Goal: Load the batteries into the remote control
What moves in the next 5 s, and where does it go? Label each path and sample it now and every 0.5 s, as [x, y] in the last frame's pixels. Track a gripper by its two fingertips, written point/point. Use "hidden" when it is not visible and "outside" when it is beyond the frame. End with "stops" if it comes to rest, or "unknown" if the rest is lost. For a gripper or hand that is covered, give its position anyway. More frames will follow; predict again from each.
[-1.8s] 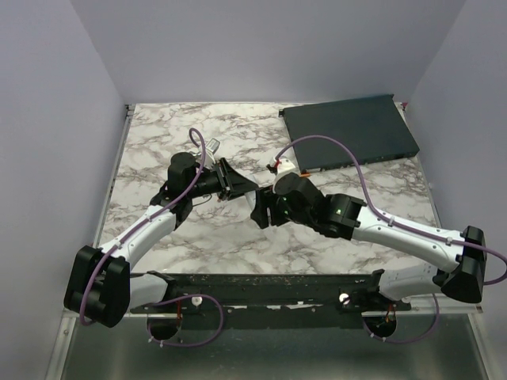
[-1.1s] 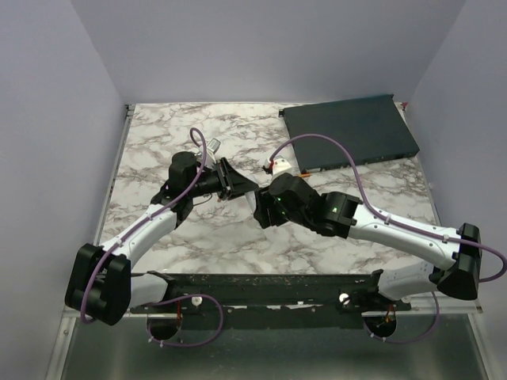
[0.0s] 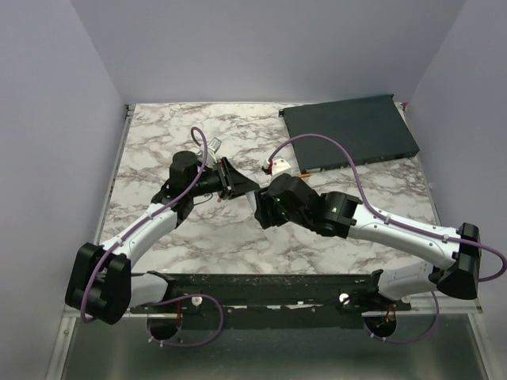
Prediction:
white remote control: [254, 200] [254, 200] [254, 200] [254, 200] [255, 200] [240, 194] [215, 185] [203, 182] [198, 183] [189, 182] [186, 182]
white battery cover: hidden hidden [261, 208] [261, 208] [267, 200] hidden hidden hidden hidden [264, 231] [264, 231]
robot's left gripper: [257, 186]/[258, 185] [257, 186]/[258, 185] [257, 186]/[258, 185] [257, 186]/[258, 185] [257, 186]/[258, 184] [243, 182]/[244, 180] [206, 168]/[207, 166] [198, 170]/[199, 168] [194, 170]/[196, 169] [181, 170]/[182, 168] [178, 169]/[179, 168]
robot's right gripper: [257, 215]/[271, 207] [257, 214]/[273, 206] [259, 213]/[271, 207] [261, 212]/[269, 208] [265, 208]/[272, 205] [276, 206]/[284, 203] [270, 224]/[278, 221] [262, 233]/[268, 230] [259, 237]/[272, 230] [230, 210]/[245, 207] [218, 201]/[229, 199]

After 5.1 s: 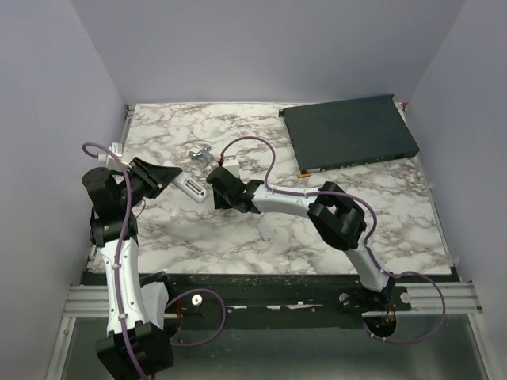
white remote control: [186, 182] [186, 182] [186, 182] [185, 181] [207, 187] [229, 192] [243, 194] [253, 193] [257, 191] [260, 189] [262, 188]
orange battery: hidden hidden hidden hidden hidden [297, 188] [289, 186] [277, 183] [273, 185] [271, 190] [268, 192]
robot's left gripper: [178, 169]/[179, 168] [178, 169]/[179, 168] [177, 169]/[179, 167] [177, 168]/[179, 167] [206, 169]/[208, 169] [232, 180]/[233, 182] [243, 177]/[243, 179] [250, 176]/[251, 175] [252, 174]/[253, 173] [257, 173]/[257, 172] [258, 174]/[259, 172]
robot's right gripper: [218, 201]/[228, 199] [216, 197]/[226, 195] [223, 198]/[228, 197] [251, 204]/[254, 203] [288, 200]/[290, 199] [296, 194]/[298, 193] [297, 190]/[299, 190] [278, 180]/[280, 179] [275, 191]/[277, 190] [273, 196]/[275, 194] [271, 196]/[273, 195]

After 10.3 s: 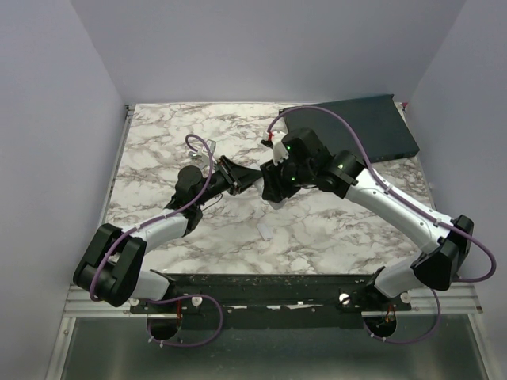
white remote control: [267, 187] [267, 189] [266, 193] stops
robot's right gripper: [264, 196]/[274, 189] [270, 188]/[281, 179] [280, 204]/[284, 196] [277, 214]/[278, 209] [275, 217]/[275, 214] [276, 215]/[276, 213] [274, 214]/[275, 211] [274, 212]/[274, 210] [273, 211]/[273, 210] [272, 209]/[272, 208] [271, 207]/[271, 206]

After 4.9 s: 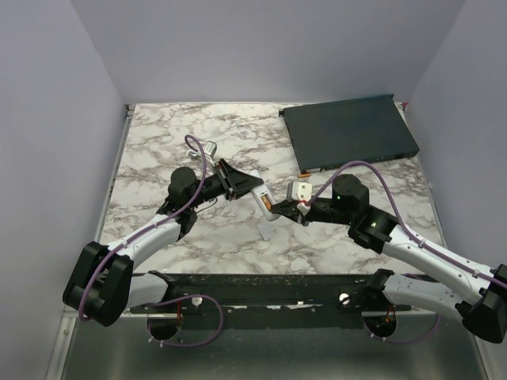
robot's right gripper: [271, 208]/[271, 206] [269, 205]/[269, 204] [269, 205]/[270, 204] [269, 203]/[270, 201] [275, 192]/[292, 173] [271, 203]/[286, 191] [272, 200]/[281, 192] [268, 202]/[275, 196] [267, 204]/[273, 198] [266, 203]/[271, 198] [265, 203]/[268, 200]

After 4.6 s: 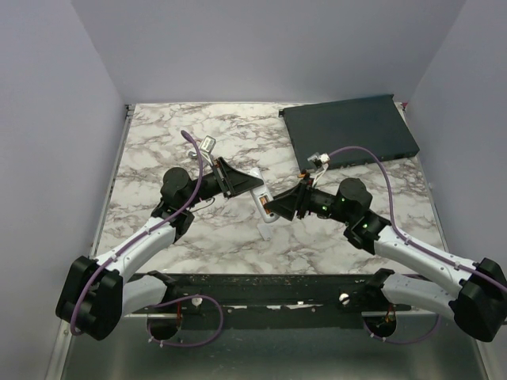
white remote control: [263, 196] [262, 194] [261, 193] [262, 194] [261, 197] [259, 204] [255, 206] stops
orange battery: [265, 205] [264, 204] [263, 203] [264, 204] [263, 207] [261, 213] [257, 215] stops
robot's left gripper: [262, 180]/[262, 180] [262, 180]/[262, 180] [261, 179]/[261, 179] [260, 178]/[261, 178] [262, 180]/[262, 180] [260, 190]/[261, 189] [253, 192]/[254, 191] stops
robot's right gripper: [266, 203]/[271, 198] [265, 203]/[268, 200] [264, 201]/[266, 199] [263, 201]/[267, 198] [267, 200]/[274, 192] [292, 175]/[309, 176] [293, 179]/[316, 178] [294, 182]/[317, 180] [294, 176]/[315, 175] [297, 173]/[312, 173] [299, 174]/[311, 174]

